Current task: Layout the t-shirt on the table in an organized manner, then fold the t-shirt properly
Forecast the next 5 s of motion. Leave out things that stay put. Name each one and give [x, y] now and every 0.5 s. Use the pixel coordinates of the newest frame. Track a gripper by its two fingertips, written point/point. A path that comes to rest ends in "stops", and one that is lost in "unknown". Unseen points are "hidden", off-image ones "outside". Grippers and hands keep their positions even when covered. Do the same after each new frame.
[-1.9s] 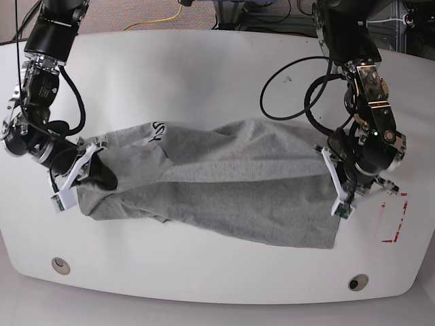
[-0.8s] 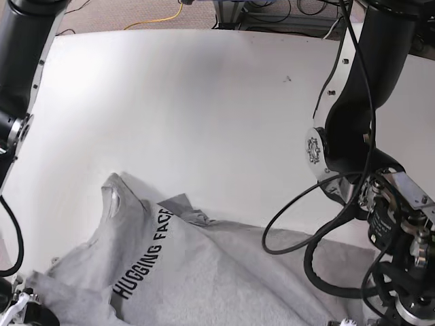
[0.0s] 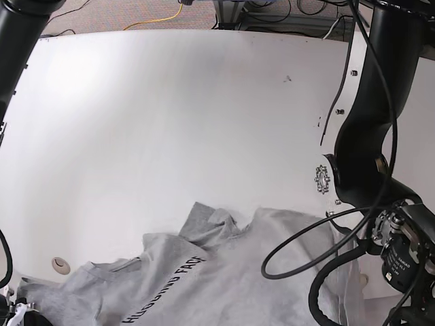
grey t-shirt: [207, 282] [211, 278] [204, 275] [199, 275] [195, 275] [186, 275] [181, 251] [177, 209] [190, 176] [210, 148] [224, 129]
robot's left gripper: outside outside outside outside outside outside [345, 305]/[344, 305] [331, 244]/[331, 244] [337, 156]/[336, 155] [346, 98]/[346, 98] [366, 86]/[365, 86]
robot's right gripper: outside outside outside outside outside outside [28, 280]/[28, 280] [47, 215]/[47, 215] [75, 153]/[75, 153] [98, 107]/[97, 107] [116, 77]/[116, 77]

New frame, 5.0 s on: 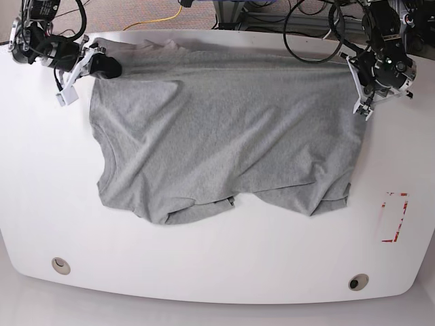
grey t-shirt: [224, 129] [230, 119] [230, 128] [230, 137] [230, 141] [230, 143] [230, 143] [230, 143] [234, 140] stops
robot's left gripper: [366, 86]/[365, 86] [374, 80]/[374, 80] [377, 97]/[377, 97] [375, 120]/[374, 119] [374, 119]/[374, 118] [376, 119]/[375, 119] [375, 116]/[375, 115] [386, 125]/[378, 120] [401, 139]/[386, 128] [405, 140]/[386, 127] [408, 154]/[389, 140]
robot's right gripper: [116, 77]/[116, 77] [123, 57]/[123, 57] [124, 75]/[123, 75] [119, 96]/[119, 96] [117, 105]/[117, 105] [113, 109]/[113, 109] [112, 114]/[112, 114] [109, 121]/[105, 121] [115, 125]/[90, 126] [126, 116]/[103, 117] [132, 115]/[112, 112]

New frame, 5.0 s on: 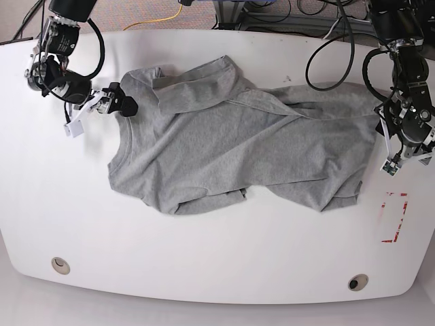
grey t-shirt: [235, 139] [235, 139] [235, 139] [235, 139] [231, 137] [223, 134] [216, 132] [212, 130] stops
robot's left gripper: [408, 154]/[389, 140] [410, 155]/[391, 141] [410, 155]/[391, 141] [410, 154]/[391, 141] [409, 152]/[390, 138] [401, 140]/[382, 126] [401, 138]/[382, 124] stops
robot's right gripper: [132, 115]/[112, 112] [139, 111]/[119, 108] [146, 109]/[128, 105] [140, 106]/[135, 105] [117, 108]/[116, 108] [102, 109]/[102, 109] [82, 105]/[81, 105] [82, 112]/[60, 109] [98, 101]/[74, 99] [117, 92]/[93, 91] [115, 86]/[101, 85]

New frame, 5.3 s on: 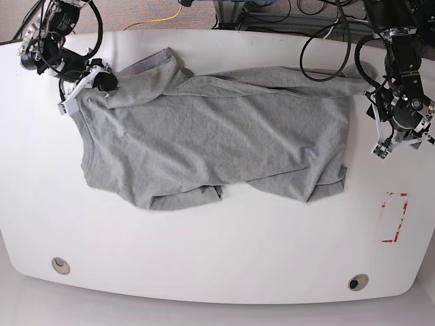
grey t-shirt: [212, 130] [212, 130] [212, 132] [212, 134] [211, 132] [208, 123] [204, 115] stops
robot's left gripper: [398, 137]/[380, 123] [398, 137]/[380, 123] [396, 137]/[378, 123] [393, 137]/[374, 122] [392, 134]/[374, 119] [392, 133]/[373, 119] [392, 133]/[374, 119] [382, 136]/[363, 122] [351, 156]/[330, 144] [355, 178]/[333, 167] [349, 182]/[328, 172]
robot's right gripper: [111, 89]/[110, 89] [114, 96]/[113, 96] [97, 121]/[97, 121] [90, 122]/[89, 122] [93, 78]/[93, 78] [93, 39]/[92, 39] [93, 22]/[79, 19] [63, 79]/[45, 73] [104, 137]/[84, 133] [95, 179]/[69, 177] [95, 176]/[71, 174]

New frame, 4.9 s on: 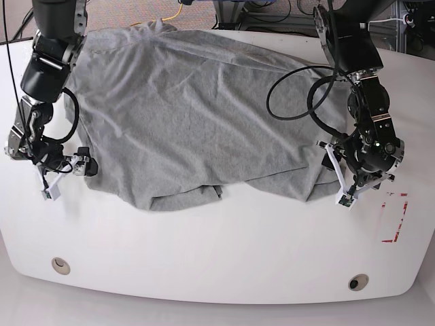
robot's left gripper: [350, 180]/[329, 170] [347, 183]/[326, 174] [347, 179]/[326, 170] [348, 178]/[327, 168] [355, 175]/[334, 166] [387, 176]/[367, 177] [361, 184]/[343, 186] [354, 180]/[336, 183] [356, 178]/[339, 181] [349, 183]/[332, 186] [331, 186]/[314, 187]
robot's right gripper: [94, 176]/[70, 175] [96, 184]/[74, 179] [108, 191]/[87, 184] [115, 190]/[101, 186] [114, 176]/[113, 176] [114, 170]/[113, 170] [116, 168]/[115, 168] [118, 165]/[117, 165] stops

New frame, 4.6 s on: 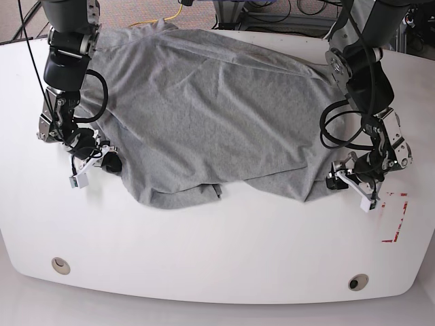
grey t-shirt: [207, 113] [207, 113] [207, 113] [210, 116] [212, 124] [212, 130] [216, 115] [222, 101] [223, 96] stops
robot's left gripper: [347, 183]/[330, 186] [331, 186]/[314, 187] [328, 186]/[326, 186] [343, 197]/[341, 197] [364, 235]/[362, 235] [365, 222]/[363, 222] [371, 181]/[368, 181] [376, 148]/[374, 147] [380, 146]/[376, 145] [379, 147]/[376, 146] [375, 149]/[371, 147]
robot's right gripper: [118, 165]/[117, 165] [118, 165]/[117, 165] [118, 165]/[117, 165] [115, 162]/[114, 162] [87, 198]/[86, 198] [80, 196]/[79, 197] [88, 154]/[87, 154] [97, 133]/[91, 135] [108, 163]/[77, 171] [142, 169]/[114, 175] [158, 167]/[133, 171]

